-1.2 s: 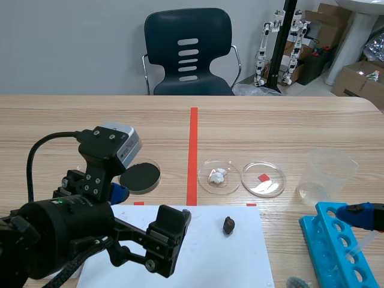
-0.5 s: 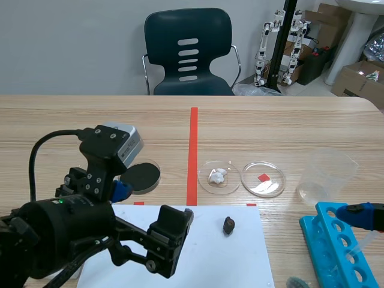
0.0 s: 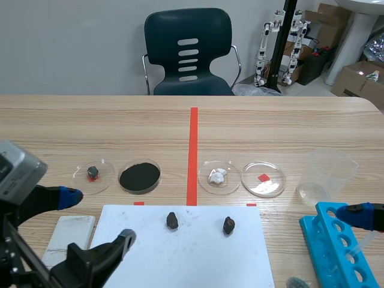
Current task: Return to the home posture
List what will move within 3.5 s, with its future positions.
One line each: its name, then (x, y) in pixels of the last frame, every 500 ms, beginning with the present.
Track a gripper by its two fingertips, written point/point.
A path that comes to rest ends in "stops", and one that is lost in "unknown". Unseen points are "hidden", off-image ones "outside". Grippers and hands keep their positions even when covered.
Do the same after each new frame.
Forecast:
robot's left gripper: (91, 201)/(137, 234) (17, 195)/(66, 229) (25, 180)/(76, 229) (26, 178)/(77, 227) stops

